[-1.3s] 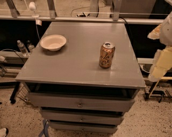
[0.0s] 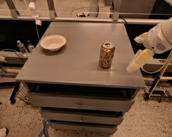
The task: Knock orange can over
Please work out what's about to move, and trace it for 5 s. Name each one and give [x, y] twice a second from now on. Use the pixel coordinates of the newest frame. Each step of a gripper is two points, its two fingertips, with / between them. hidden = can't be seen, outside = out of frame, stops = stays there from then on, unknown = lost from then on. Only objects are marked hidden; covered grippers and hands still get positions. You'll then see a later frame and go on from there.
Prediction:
orange soda can: [107, 55] [107, 55] [107, 55] [107, 55] [107, 55] [107, 55] [107, 55] [106, 56] [108, 54] [114, 49] [116, 49]
robot gripper: [129, 70]/[135, 39] [123, 67]/[129, 38] [118, 64]/[123, 38] [113, 62]/[117, 37] [110, 62]/[113, 38] [107, 62]/[109, 40] [104, 60]/[107, 43] [102, 58]/[105, 46] [103, 56]/[106, 45] [109, 52]/[111, 42] [110, 53]/[112, 43]

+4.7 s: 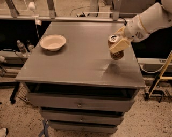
orange soda can: [116, 47] [116, 50] [116, 53] [115, 55] [113, 57] [112, 57] [112, 57] [112, 58] [112, 59] [113, 62] [112, 61]
robot gripper: [110, 51]/[112, 40] [110, 54]/[112, 45] [110, 59]/[110, 49] [109, 63]/[109, 53] [107, 65]/[107, 54] [106, 66]/[106, 55] [106, 66]/[106, 55] [106, 68]/[105, 55] [108, 73]/[103, 53] [112, 73]/[107, 48] [121, 67]/[117, 43]

